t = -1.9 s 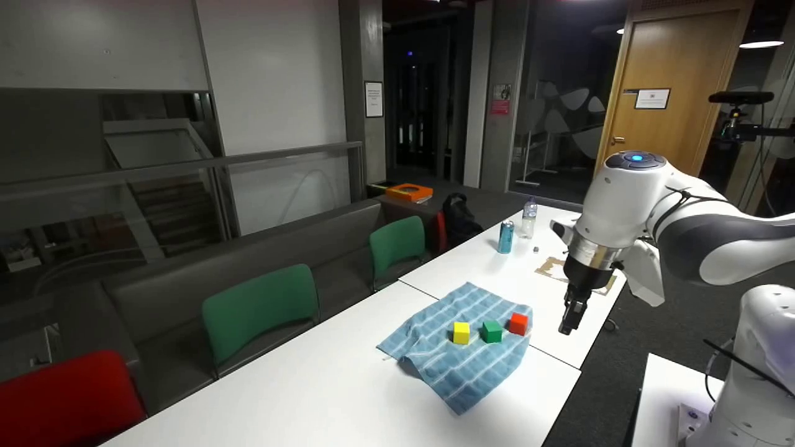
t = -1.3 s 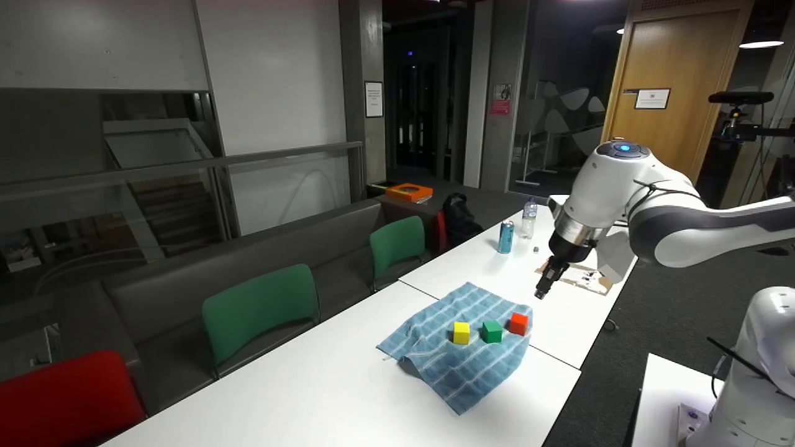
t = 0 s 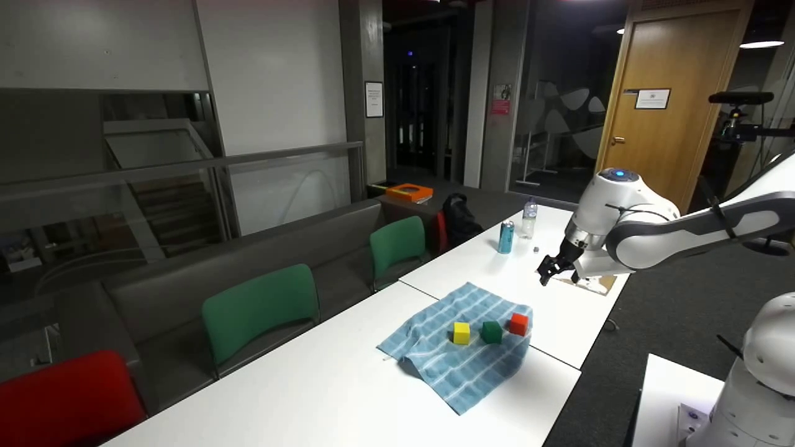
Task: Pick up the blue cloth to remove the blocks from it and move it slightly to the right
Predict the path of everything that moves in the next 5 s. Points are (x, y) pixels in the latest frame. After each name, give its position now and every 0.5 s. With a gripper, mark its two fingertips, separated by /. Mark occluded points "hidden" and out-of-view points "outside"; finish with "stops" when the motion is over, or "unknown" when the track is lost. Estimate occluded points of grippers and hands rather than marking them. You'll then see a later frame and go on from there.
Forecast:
gripper: (571, 280)/(542, 283) (571, 279)/(542, 282) (586, 278)/(561, 281) (596, 291)/(576, 294) (588, 295)/(569, 298) (588, 295)/(570, 297) (588, 295)/(569, 298) (575, 290)/(558, 292) (551, 285)/(537, 291) (528, 293)/(515, 300) (531, 301)/(516, 306)

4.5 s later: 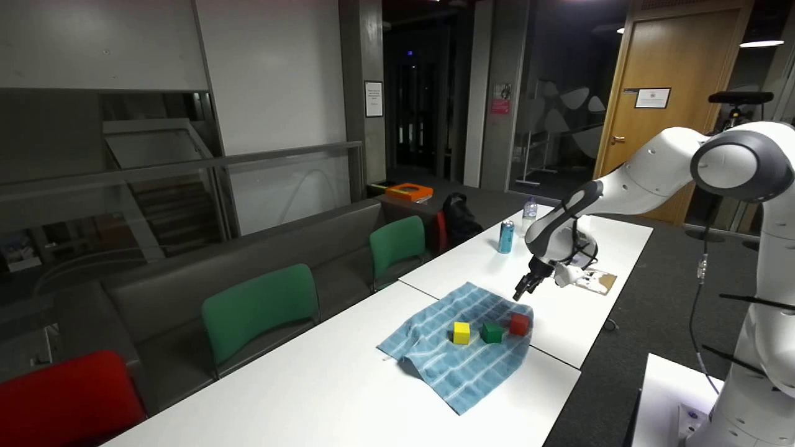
blue checked cloth: (460, 343) (460, 343) (460, 343) (460, 343) (460, 343) (461, 343) (464, 341) (472, 337) (481, 332) (494, 323) (506, 315)
yellow block: (461, 333) (461, 333) (461, 333) (461, 333) (461, 333) (462, 332) (465, 330) (471, 326) (479, 322) (481, 317) (480, 311)
green block: (492, 332) (492, 332) (492, 332) (492, 332) (492, 332) (493, 331) (495, 331) (500, 332) (505, 335) (511, 337) (514, 339)
red block: (518, 324) (518, 324) (518, 325) (517, 324) (517, 324) (518, 323) (520, 325) (521, 333) (524, 341) (528, 343) (530, 345)
gripper: (529, 292)/(516, 300) (530, 300)/(515, 306) (537, 307)/(521, 311) (529, 310)/(513, 313) (528, 311)/(512, 314) (524, 313)/(516, 314) (518, 311)/(517, 311) (516, 289)/(514, 289) (526, 267)/(525, 267) (533, 254)/(532, 254) (542, 239)/(541, 239)

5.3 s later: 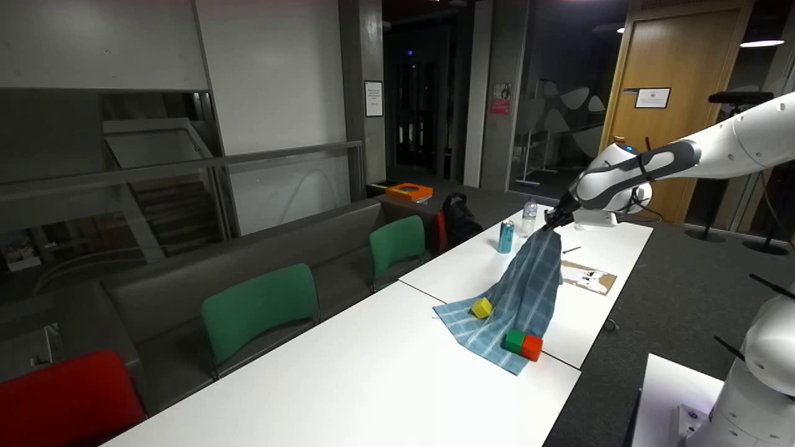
blue checked cloth: (512, 310) (522, 300) (534, 297) (540, 297) (540, 297) (539, 292) (537, 276) (538, 262) (535, 260) (534, 267) (532, 277)
yellow block: (482, 308) (481, 303) (488, 304) (501, 308) (501, 308) (498, 306) (491, 299) (485, 295) stops
green block: (514, 341) (518, 344) (519, 344) (518, 345) (518, 345) (515, 350) (511, 357) stops
red block: (532, 348) (535, 350) (537, 350) (537, 350) (537, 350) (535, 356) (532, 368) stops
gripper: (546, 232)/(544, 232) (555, 218)/(553, 218) (566, 219)/(564, 219) (572, 221)/(570, 221) (572, 221)/(570, 221) (569, 218)/(568, 218) (559, 192)/(557, 192) (552, 176)/(551, 176) (551, 171)/(549, 171) (548, 180)/(546, 180) (540, 197)/(539, 197)

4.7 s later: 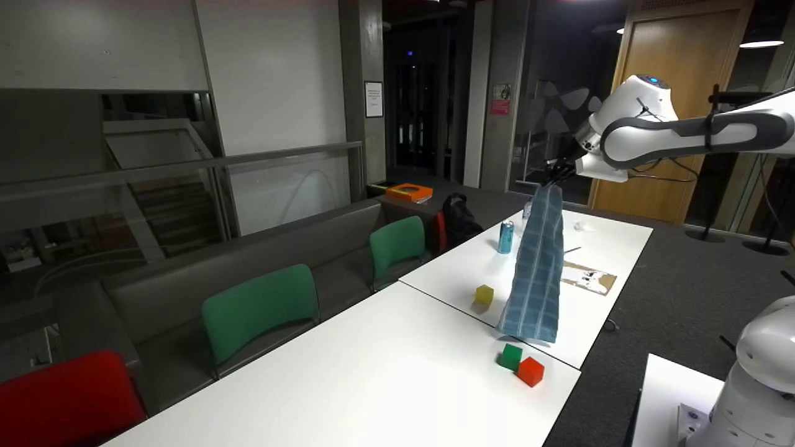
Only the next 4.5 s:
blue checked cloth: (534, 272) (531, 281) (532, 287) (532, 287) (531, 290) (524, 317) (520, 329) stops
gripper: (545, 187)/(543, 186) (537, 208)/(535, 208) (540, 224)/(538, 224) (543, 227)/(541, 227) (537, 225)/(535, 225) (537, 222)/(531, 221) (547, 221)/(529, 218) (565, 200)/(541, 194) (585, 189)/(561, 180) (584, 190)/(560, 182)

